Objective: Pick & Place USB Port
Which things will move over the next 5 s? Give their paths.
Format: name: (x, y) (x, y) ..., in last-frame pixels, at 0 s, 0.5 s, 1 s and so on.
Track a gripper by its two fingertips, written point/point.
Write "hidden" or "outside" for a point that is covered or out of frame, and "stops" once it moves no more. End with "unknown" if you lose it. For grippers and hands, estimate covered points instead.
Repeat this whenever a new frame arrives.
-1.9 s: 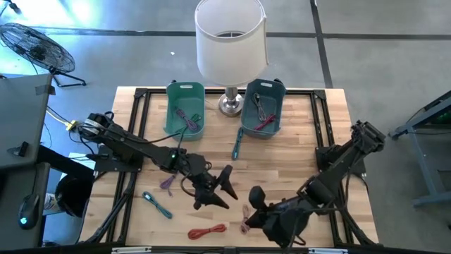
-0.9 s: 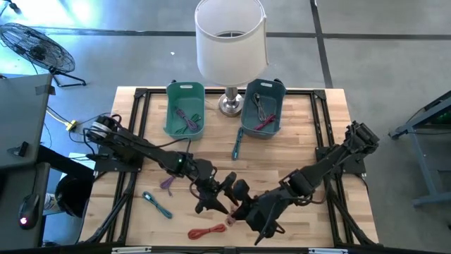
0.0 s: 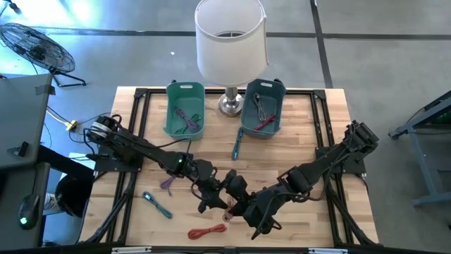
pink coiled USB cable: (229, 209) (229, 205) (231, 181) (204, 133) hidden hidden hidden hidden hidden hidden hidden
robot's left gripper: (241, 203)/(233, 211) (238, 203)/(238, 203) (236, 176)/(236, 176) (200, 120)/(200, 121) (185, 104)/(186, 105) (184, 114)/(185, 115) (184, 113)/(185, 115) (189, 108)/(189, 110) (203, 127)/(202, 130) (213, 133)/(212, 138) (215, 128)/(217, 139)
robot's right gripper: (229, 215)/(229, 215) (229, 211)/(228, 210) (242, 204)/(242, 195) (269, 205)/(273, 197) (271, 204)/(275, 196) (272, 202)/(275, 194) (271, 204)/(274, 196) (272, 203)/(275, 195) (273, 204)/(275, 196) stops

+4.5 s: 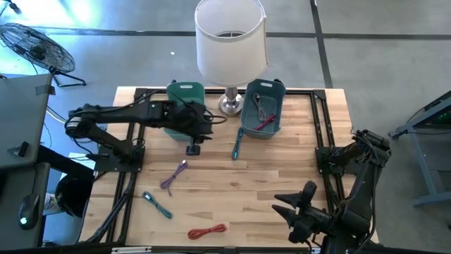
teal coiled USB cable: (237, 144) (237, 144) (237, 144) (237, 144) (237, 144) (238, 145) (240, 148) (237, 157) (240, 178) (227, 217) (229, 224)
blue-gray plastic bin: (263, 109) (263, 109) (263, 109) (263, 109) (263, 109) (266, 109) (272, 109) stops
robot's left gripper: (213, 133)/(212, 138) (215, 128)/(217, 139) (229, 141)/(231, 152) (233, 138)/(237, 147) (234, 141)/(237, 150) (234, 145)/(237, 153) (234, 151)/(234, 152) (225, 161)/(225, 162) (233, 171)/(233, 171) (227, 207)/(227, 207) (229, 213)/(229, 213)
robot's right gripper: (273, 205)/(275, 197) (273, 207)/(275, 198) (273, 209)/(275, 199) (278, 215)/(279, 205) (278, 215)/(280, 206) (278, 216)/(280, 207) (278, 216)/(280, 207) (279, 220)/(280, 210) (282, 218)/(285, 209) (271, 212)/(275, 203) (249, 234)/(247, 227)

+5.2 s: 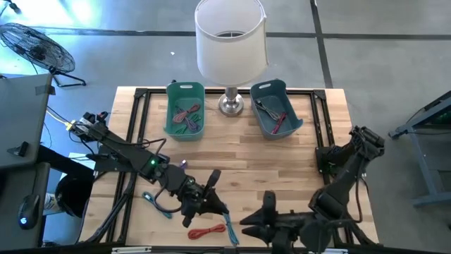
teal coiled USB cable: (230, 226) (229, 227) (228, 227) (228, 225) (231, 216) (253, 184) hidden hidden hidden hidden (273, 121)
robot's left gripper: (228, 214)/(228, 214) (227, 216)/(227, 216) (226, 216)/(226, 216) (228, 213)/(228, 213) (229, 209)/(228, 210) (232, 180)/(229, 187) (222, 150)/(223, 157) (219, 152)/(218, 158) (219, 157)/(218, 163) (215, 150)/(214, 156) (188, 151)/(186, 158)
robot's right gripper: (243, 232)/(241, 225) (232, 227)/(230, 219) (230, 231)/(227, 223) (227, 233)/(223, 225) (226, 222)/(225, 220) (245, 188)/(245, 187) (269, 133)/(270, 132) (269, 112)/(270, 111) (275, 113)/(278, 110) (265, 115)/(273, 105) (260, 148)/(263, 135)

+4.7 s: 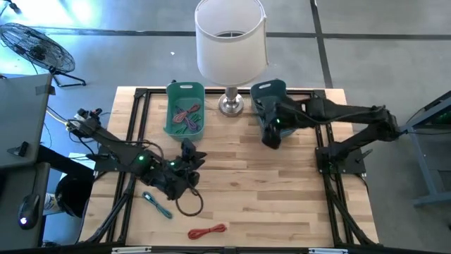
robot's left gripper: (207, 153)/(206, 159) (174, 149)/(175, 157) (173, 152)/(176, 159) (170, 163)/(173, 169) (171, 168)/(174, 174) (172, 168)/(174, 174) (173, 170)/(175, 176) (171, 172)/(174, 178) (173, 172)/(175, 177) (174, 175)/(174, 176) (183, 167)/(183, 167)
robot's right gripper: (262, 128)/(267, 116) (259, 159)/(260, 145) (258, 171)/(257, 158) (257, 180)/(255, 166) (256, 185)/(254, 171) (256, 186)/(254, 173) (256, 190)/(254, 176) (257, 193)/(254, 179) (258, 196)/(255, 182) (261, 201)/(258, 187) (262, 202)/(258, 188)

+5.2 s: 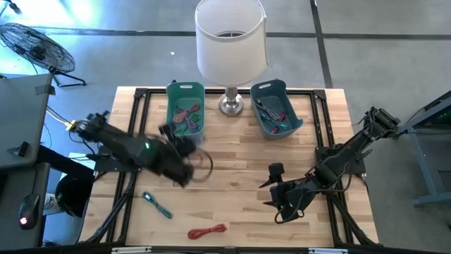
robot's left gripper: (189, 141)/(190, 141) (173, 102)/(174, 103) (183, 111)/(183, 111) (189, 109)/(194, 115) (197, 132)/(197, 140) (180, 178)/(176, 186) (168, 198)/(164, 205) (164, 205)/(160, 214) (163, 206)/(160, 214) (165, 204)/(162, 212) (167, 206)/(164, 214)

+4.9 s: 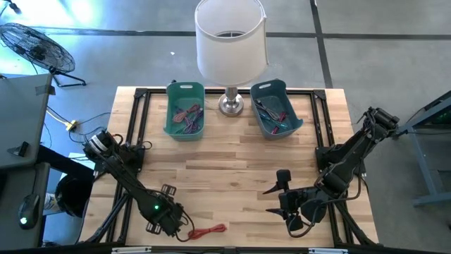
teal coiled USB cable: hidden hidden (187, 190) (199, 172) (218, 161) (245, 159) (253, 161) (257, 160) (258, 162) (256, 166) (255, 168)
robot's left gripper: (166, 206)/(163, 213) (163, 206)/(162, 211) (180, 200)/(180, 200) (205, 172)/(205, 172) (227, 164)/(227, 165) (251, 165)/(251, 166) (257, 165)/(257, 166) (262, 164)/(262, 165) (263, 166)/(262, 168) (262, 172)/(261, 174) (261, 172)/(259, 176)
robot's right gripper: (266, 211)/(263, 196) (268, 214)/(265, 198) (268, 213)/(264, 197) (267, 211)/(264, 196) (263, 209)/(261, 194) (272, 207)/(272, 192) (274, 185)/(280, 173) (266, 181)/(272, 169) (259, 176)/(264, 164) (252, 169)/(257, 157) (251, 170)/(255, 157)

